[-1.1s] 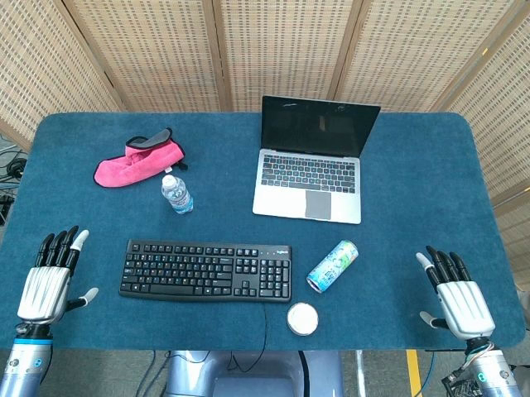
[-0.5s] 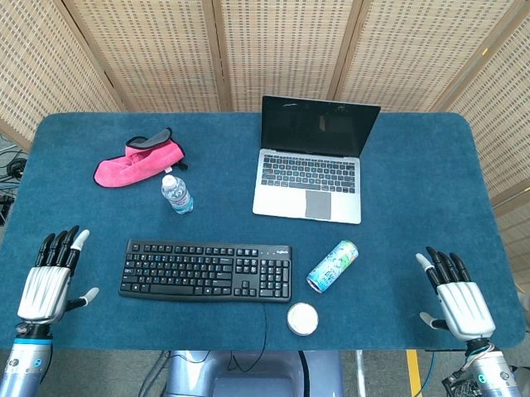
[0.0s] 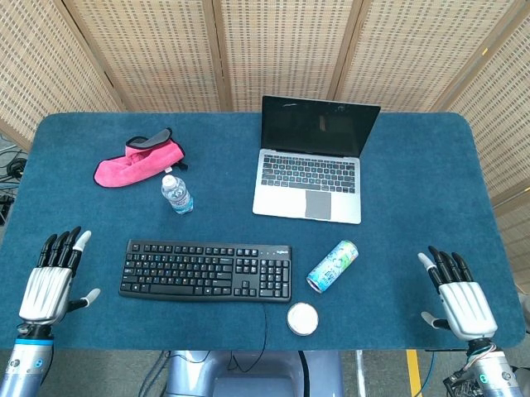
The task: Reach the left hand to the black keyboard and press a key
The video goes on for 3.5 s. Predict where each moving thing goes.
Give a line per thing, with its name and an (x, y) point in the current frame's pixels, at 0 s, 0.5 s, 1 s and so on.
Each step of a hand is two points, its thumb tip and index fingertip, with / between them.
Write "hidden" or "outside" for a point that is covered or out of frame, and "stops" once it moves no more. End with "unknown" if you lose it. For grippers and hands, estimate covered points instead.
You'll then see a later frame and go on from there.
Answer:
left robot hand: (99, 290)/(89, 232) (103, 283)/(101, 234) (119, 288)/(136, 251) (126, 301)/(145, 272) (131, 299)/(149, 271) (135, 299)/(152, 272) (136, 298)/(153, 271) (139, 293)/(157, 264)

